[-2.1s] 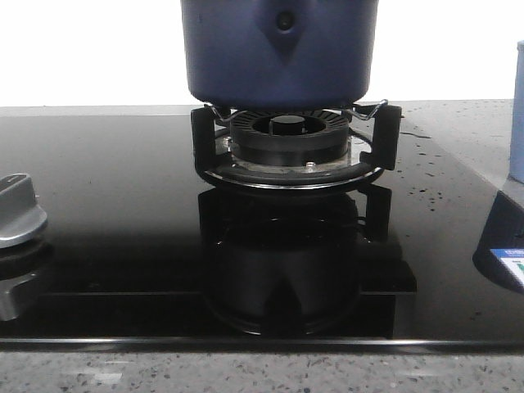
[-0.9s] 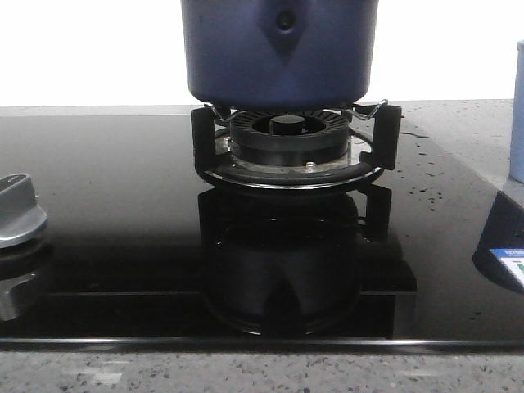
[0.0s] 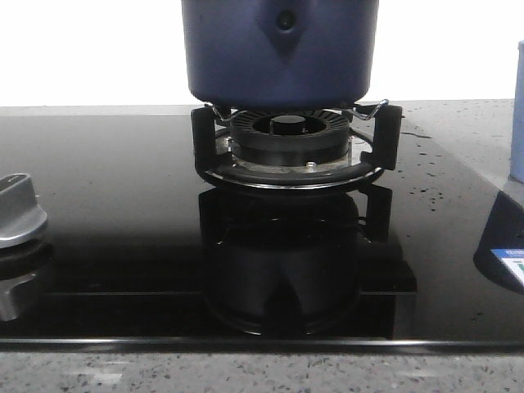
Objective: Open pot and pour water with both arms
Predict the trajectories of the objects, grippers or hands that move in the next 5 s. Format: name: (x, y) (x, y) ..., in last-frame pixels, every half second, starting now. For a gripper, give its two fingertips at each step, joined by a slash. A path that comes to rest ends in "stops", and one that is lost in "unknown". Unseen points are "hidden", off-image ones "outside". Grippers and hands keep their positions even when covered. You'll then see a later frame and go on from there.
dark blue pot: (278, 52) (278, 52) (278, 52) (278, 52) (278, 52) (278, 52) (278, 52) (280, 52) (285, 53) stops

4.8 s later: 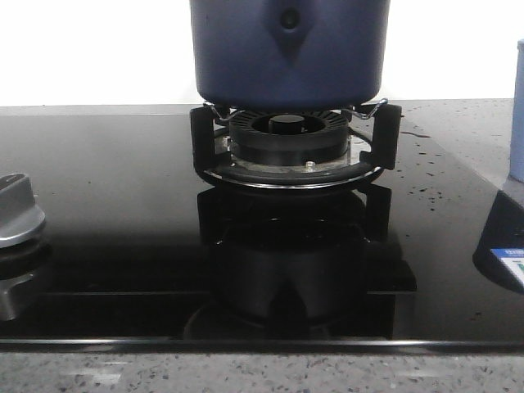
light blue cup: (518, 116) (518, 116) (518, 116) (518, 116) (518, 116) (515, 114) (510, 111) (511, 111) (510, 111) (512, 93) (513, 25)
right gripper: outside outside outside outside outside (508, 93)/(522, 88) (504, 80)/(522, 79) (500, 91)/(522, 87) (483, 88)/(521, 85) (488, 87)/(522, 84) outside

